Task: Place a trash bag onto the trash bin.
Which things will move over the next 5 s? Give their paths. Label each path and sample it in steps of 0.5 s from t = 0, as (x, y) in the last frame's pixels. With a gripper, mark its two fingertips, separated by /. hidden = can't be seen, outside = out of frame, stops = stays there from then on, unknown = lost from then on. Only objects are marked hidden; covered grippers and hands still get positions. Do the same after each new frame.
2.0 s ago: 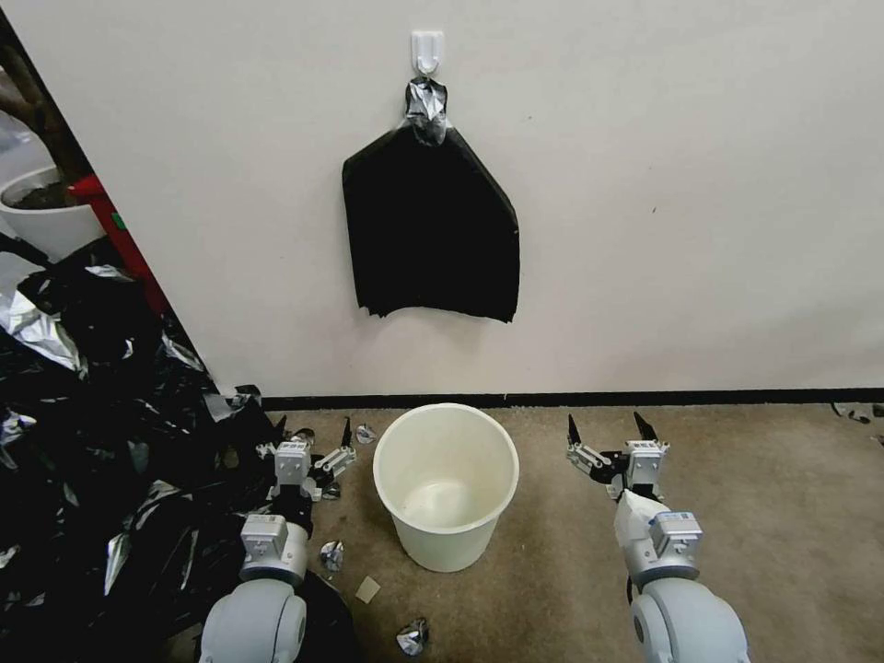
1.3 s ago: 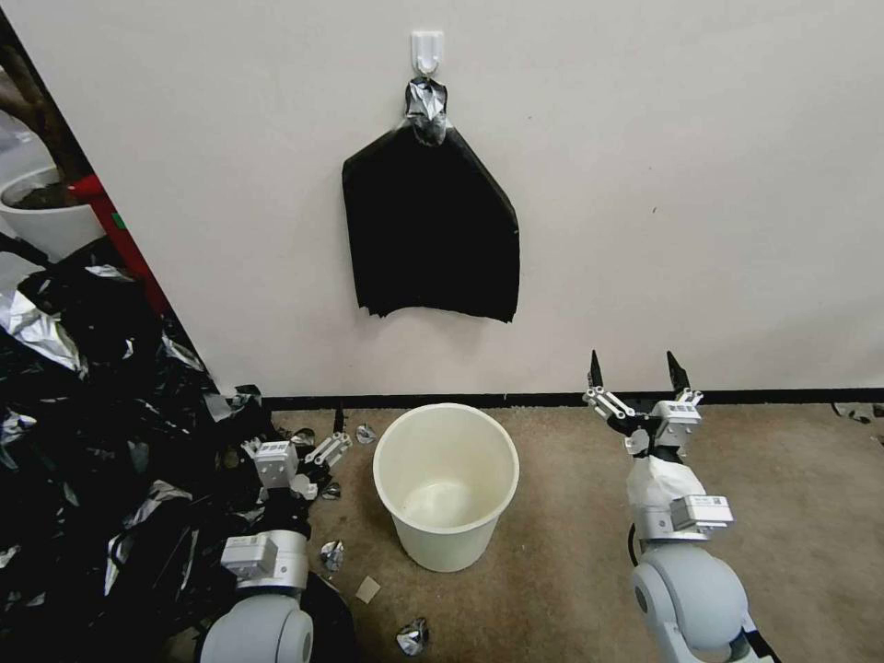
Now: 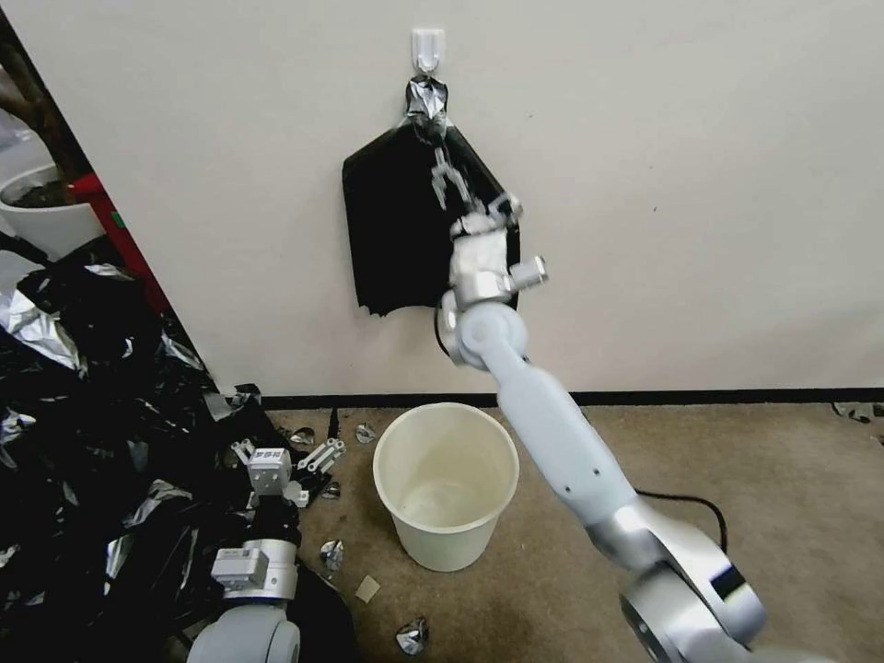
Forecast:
robot's left gripper: (265, 408)/(336, 407) (255, 406)/(326, 406) (255, 407)/(327, 407) (257, 412)/(329, 411) (259, 415)/(330, 414) (262, 418)/(332, 418) (238, 410)/(308, 406) (240, 381)/(305, 376) (268, 268)/(336, 284) (333, 177)/(389, 227) (367, 202)/(410, 250)
robot's right gripper: (456, 158)/(431, 122) (437, 152)/(406, 118) (443, 133)/(413, 98) (435, 116)/(418, 96) (434, 108)/(428, 102) (420, 101)/(420, 101) (398, 199)/(398, 199) (396, 303)/(396, 304) (411, 290)/(411, 290) (393, 276)/(393, 277) (392, 281)/(392, 281)

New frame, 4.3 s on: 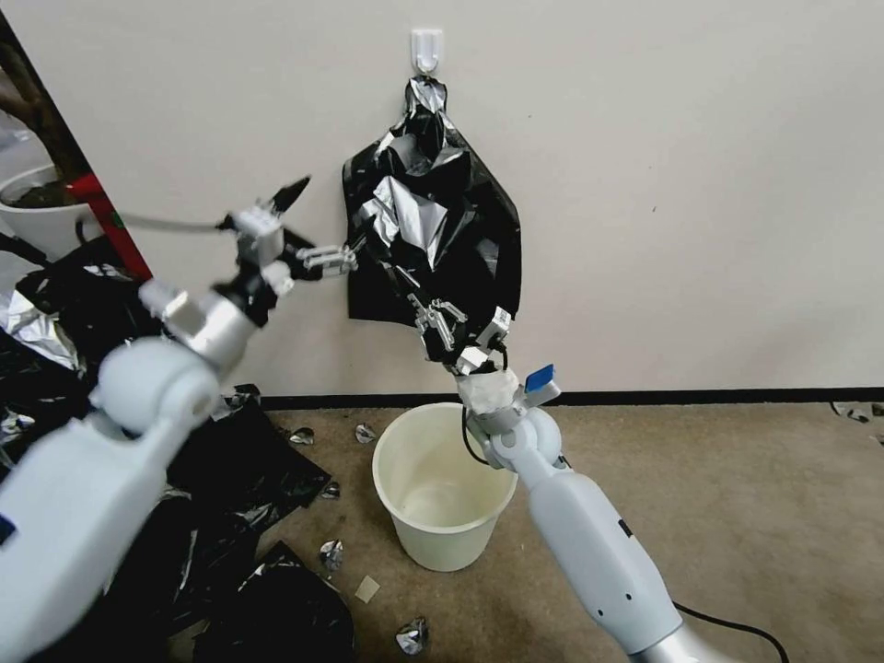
black plastic trash bag: (423, 232) (427, 233) (430, 233) (429, 237) (428, 241) (427, 243) (424, 243) (422, 244) (421, 246) (424, 254) (437, 356)
robot's left gripper: (308, 187)/(373, 222) (362, 199)/(408, 249) (377, 210)/(406, 242) (386, 218)/(391, 222) (394, 218)/(394, 218) (399, 224)/(399, 225) (400, 220)/(400, 221) (394, 218)/(394, 218) (382, 223)/(382, 223) (383, 287)/(383, 287) (400, 315)/(401, 316)
robot's right gripper: (399, 272)/(399, 272) (391, 280)/(391, 280) (393, 281)/(393, 281) (422, 271)/(420, 272) (511, 227)/(477, 236) (485, 193)/(429, 249) (484, 210)/(446, 258) (459, 208)/(446, 225) (474, 221)/(474, 222) (462, 290)/(462, 290) (495, 325)/(495, 325)

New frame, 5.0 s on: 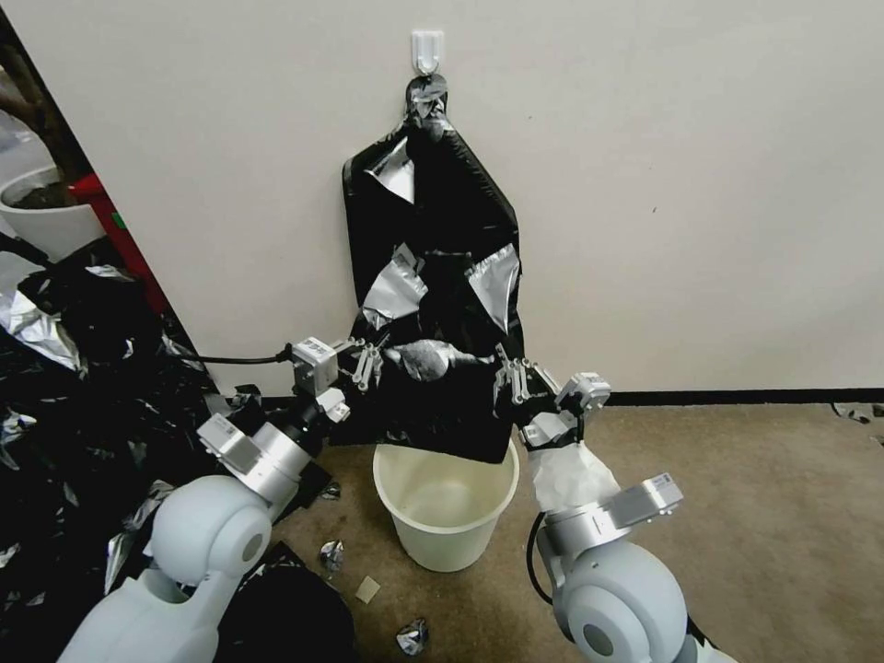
black plastic trash bag: (437, 356) (445, 394) (456, 432) (456, 455) (452, 472) (450, 479) (447, 486) (447, 493) stops
robot's left gripper: (400, 315)/(401, 316) (416, 368)/(416, 368) (426, 426)/(426, 426) (403, 453)/(403, 453) (393, 501)/(393, 501) (381, 516)/(381, 516) (379, 528)/(379, 528) (391, 524)/(391, 524) (372, 545)/(391, 548) (331, 503)/(388, 510) (318, 451)/(385, 451)
robot's right gripper: (495, 325)/(495, 325) (500, 361)/(500, 361) (507, 403)/(506, 403) (522, 458)/(522, 458) (515, 492)/(514, 492) (524, 517)/(524, 517) (515, 523)/(514, 523) (513, 521)/(513, 521) (521, 536)/(506, 537) (545, 462)/(494, 462) (511, 407)/(465, 422)

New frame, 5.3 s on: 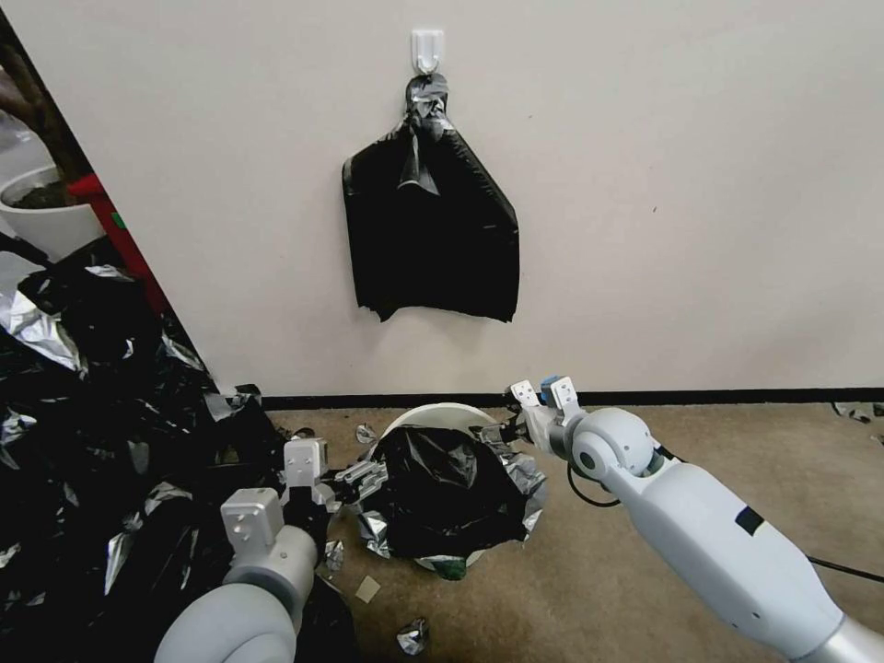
black plastic trash bag: (447, 499) (447, 499) (441, 476) (441, 464) (452, 466) (460, 467) (462, 467) (463, 467) (464, 467) (466, 465) (467, 452)
white plastic trash bin: (446, 485) (446, 485) (455, 474) (467, 471) (481, 476) (488, 477) (488, 477) (488, 477) (487, 477) (484, 479) (479, 484)
robot's left gripper: (315, 449)/(382, 445) (321, 450)/(388, 444) (312, 442)/(378, 432) (285, 431)/(349, 418) (269, 435)/(333, 421) (266, 427)/(328, 413) (314, 416)/(368, 403) (375, 441)/(425, 431) (398, 458)/(449, 452) (416, 481)/(454, 477) (422, 475)/(431, 474)
robot's right gripper: (509, 409)/(469, 427) (494, 414)/(476, 424) (498, 428)/(493, 429) (541, 466)/(537, 463) (555, 444)/(533, 431) (524, 435)/(472, 427) (508, 453)/(464, 444) (495, 441)/(478, 437) (495, 433)/(495, 433) (503, 430)/(503, 430) (510, 416)/(510, 416)

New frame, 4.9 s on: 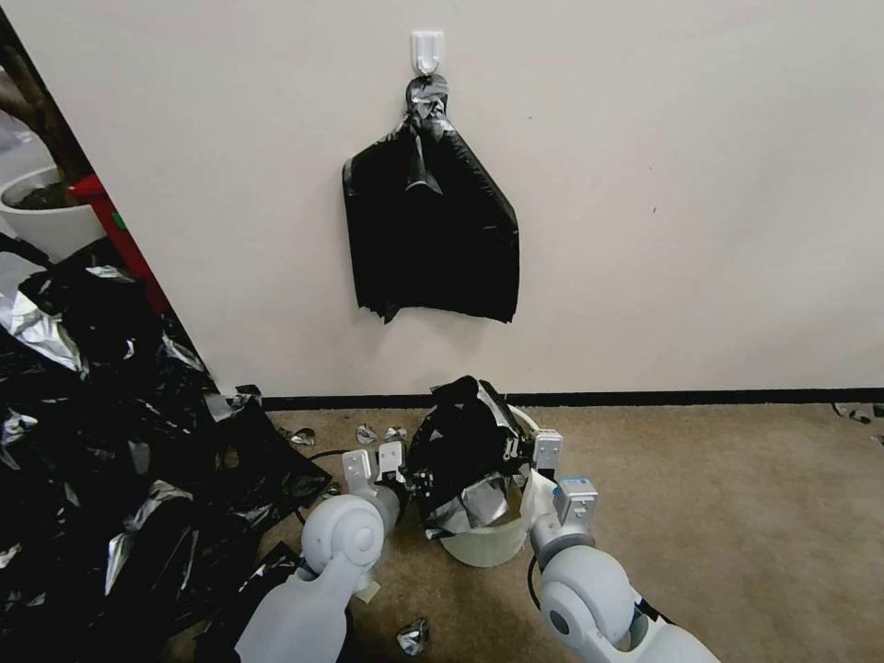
black plastic trash bag: (466, 457) (471, 428) (464, 415) (451, 418) (444, 408) (437, 399) (431, 395) (431, 398) (441, 391) (441, 394) (439, 399)
white plastic trash bin: (481, 483) (470, 473) (458, 443) (450, 423) (443, 412) (435, 402) stops
robot's left gripper: (421, 476)/(435, 474) (414, 450)/(416, 450) (396, 400)/(397, 400) (393, 379)/(395, 378) (371, 384)/(373, 384) stops
robot's right gripper: (508, 419)/(508, 419) (541, 402)/(541, 402) (530, 449)/(530, 449) (494, 471)/(493, 471) (530, 483)/(497, 476) (486, 457)/(434, 503) (470, 453)/(434, 485) (427, 485)/(420, 493) (475, 452)/(475, 452) (471, 479)/(465, 500) (476, 486)/(467, 555)

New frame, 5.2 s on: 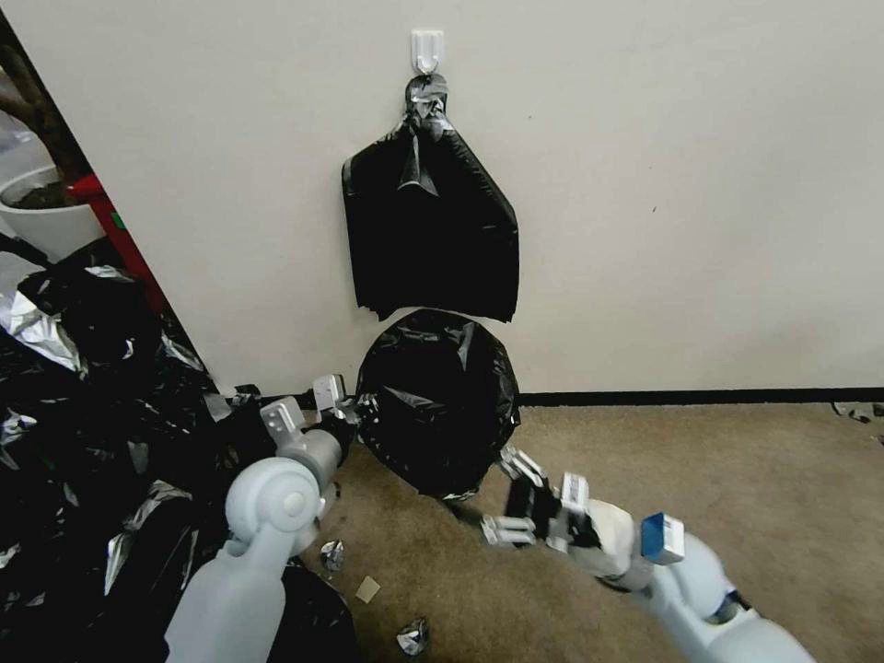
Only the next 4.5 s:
black plastic trash bag: (438, 401) (454, 405) (465, 419) (481, 436) (486, 444) (494, 447) (501, 452) (499, 453) (475, 457) (441, 466)
white plastic trash bin: (438, 399) (454, 406) (465, 420) (480, 437) (485, 444) (492, 448) (500, 452) (498, 453) (475, 458) (442, 468)
robot's left gripper: (379, 388)/(380, 388) (393, 385)/(395, 385) (404, 389)/(406, 389) (420, 402)/(421, 402) (422, 405)/(423, 405) (432, 407)/(433, 407) (436, 406)/(437, 407) (435, 408)/(437, 408) (422, 411)/(424, 411) (386, 438)/(387, 437)
robot's right gripper: (462, 449)/(445, 507) (444, 404)/(435, 404) (475, 415)/(475, 415) (479, 408)/(479, 408) (496, 408)/(496, 408) (458, 415)/(458, 415) (478, 424)/(478, 424) (489, 418)/(488, 418) (462, 421)/(454, 420) (477, 359)/(438, 375)

